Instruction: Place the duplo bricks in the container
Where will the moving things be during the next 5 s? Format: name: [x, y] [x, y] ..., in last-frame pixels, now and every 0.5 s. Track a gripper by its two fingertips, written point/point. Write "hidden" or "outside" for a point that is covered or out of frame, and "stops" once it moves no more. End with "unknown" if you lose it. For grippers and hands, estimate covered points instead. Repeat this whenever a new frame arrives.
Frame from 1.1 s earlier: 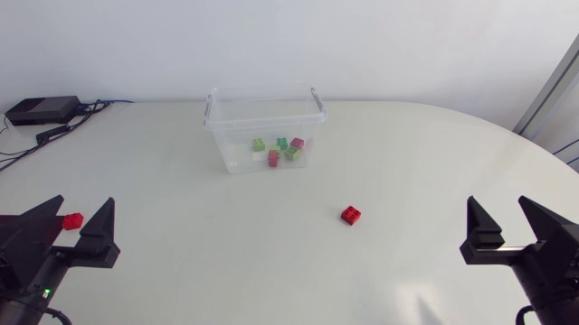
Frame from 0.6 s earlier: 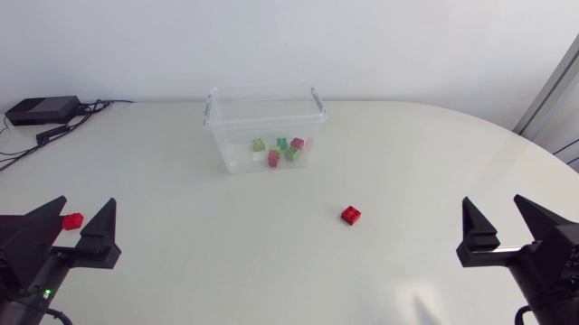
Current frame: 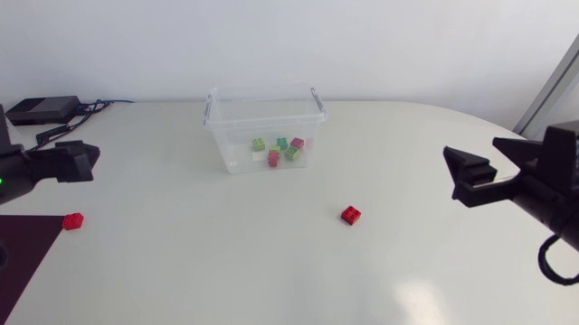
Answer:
red duplo brick: [72, 221] [72, 221] [72, 221] [72, 221] [72, 221] [74, 221] [74, 223] [74, 224] [85, 213] [132, 151] [183, 99]
red duplo brick: [351, 215] [351, 215] [351, 215] [351, 215] [351, 215] [351, 215] [351, 217] [358, 216] [363, 187] [349, 137] [331, 101]
robot's left gripper: [55, 158]/[106, 155] [79, 188]/[121, 182] [62, 221]/[102, 212] [59, 228]/[97, 219] [69, 223]/[95, 218] [75, 220]/[91, 217] [61, 223]/[94, 218] [69, 226]/[88, 222] [73, 219]/[86, 217] [118, 152]/[130, 150] [182, 95]/[192, 94]
robot's right gripper: [437, 155]/[488, 146] [391, 165]/[428, 162] [364, 203]/[392, 190] [348, 223]/[370, 204] [344, 226]/[364, 207] [348, 219]/[356, 212] [348, 223]/[355, 216] [356, 224]/[363, 216] [364, 200]/[372, 191] [353, 145]/[363, 138] [326, 108]/[337, 103]

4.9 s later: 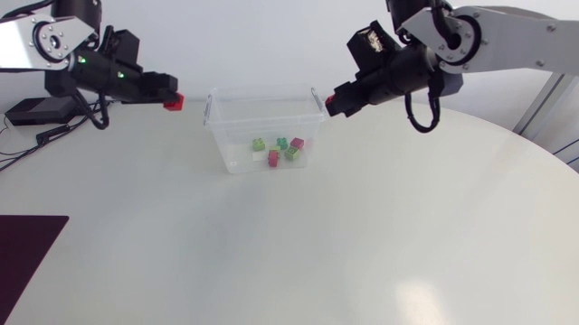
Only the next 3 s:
red duplo brick: [174, 102] [223, 85] [236, 152] [244, 148] stops
red duplo brick: [335, 103] [316, 93] [300, 88] [299, 157] [296, 161] stops
robot's left gripper: [170, 105]/[181, 104] [218, 88]/[228, 88] [211, 95]/[237, 94] [140, 57]/[179, 55] [82, 108]/[129, 114] [65, 149]/[115, 156] [58, 173]/[111, 181]
robot's right gripper: [330, 111]/[341, 105] [313, 98]/[323, 93] [294, 90]/[304, 86] [296, 99]/[324, 87] [370, 103]/[411, 89] [435, 147]/[484, 135] [452, 184]/[505, 174]

